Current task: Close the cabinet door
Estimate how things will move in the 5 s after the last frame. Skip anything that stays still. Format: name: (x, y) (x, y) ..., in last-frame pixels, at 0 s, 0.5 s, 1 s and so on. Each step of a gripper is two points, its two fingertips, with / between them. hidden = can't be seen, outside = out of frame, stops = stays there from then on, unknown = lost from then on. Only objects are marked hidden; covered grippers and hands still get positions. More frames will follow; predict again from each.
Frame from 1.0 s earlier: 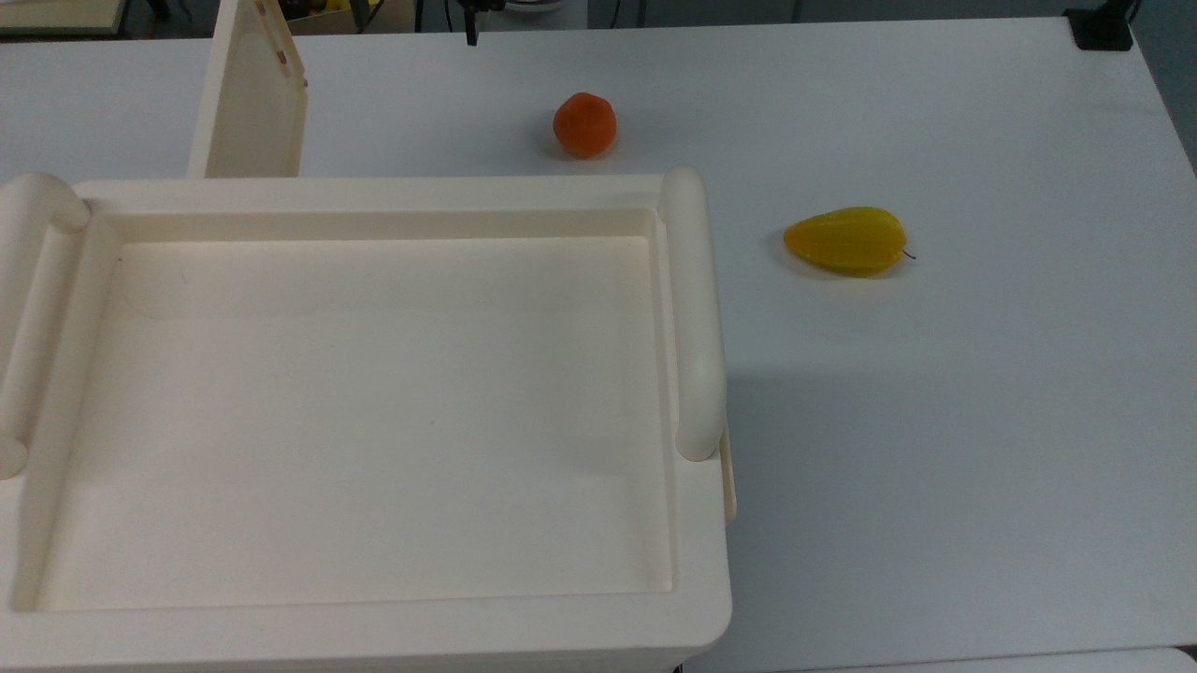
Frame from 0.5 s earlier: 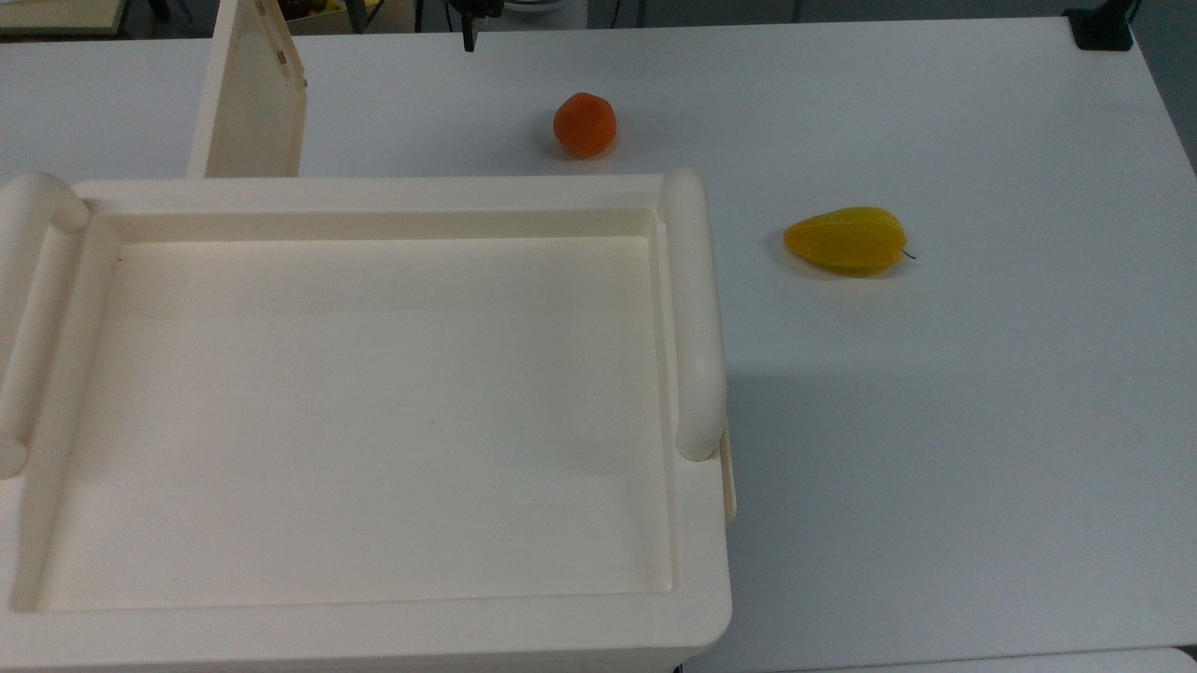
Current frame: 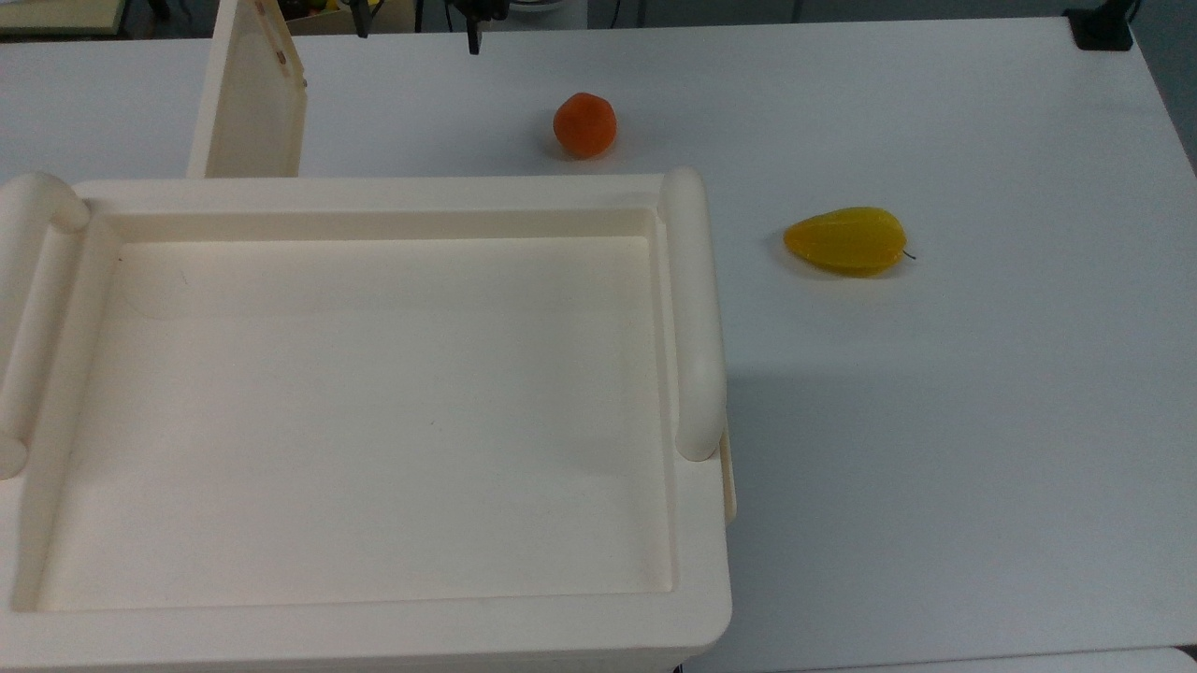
cream cabinet door: (251, 120) (251, 120) (251, 120) (251, 120) (251, 120) (251, 120) (251, 120) (251, 120) (313, 132) (396, 163) hidden
black robot gripper: (363, 36)/(473, 52) (379, 37)/(491, 52) (426, 58)/(470, 64) (443, 62)/(453, 64) outside outside outside outside (305, 73)/(314, 73) (371, 128)/(382, 128) (391, 188)/(402, 188)

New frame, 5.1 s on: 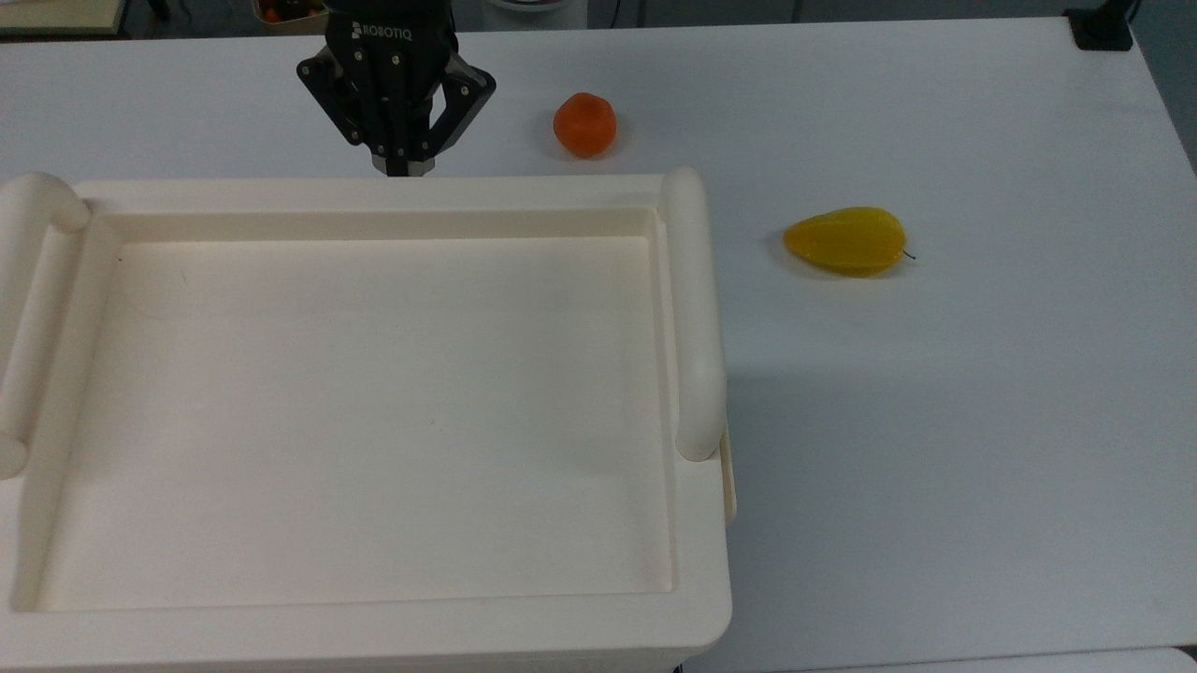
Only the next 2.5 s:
black robot gripper: (393, 194)/(404, 194) (389, 229)/(400, 229) (385, 228)/(397, 228) (400, 223)/(411, 223) (462, 173)/(473, 173) (483, 110)/(492, 110)

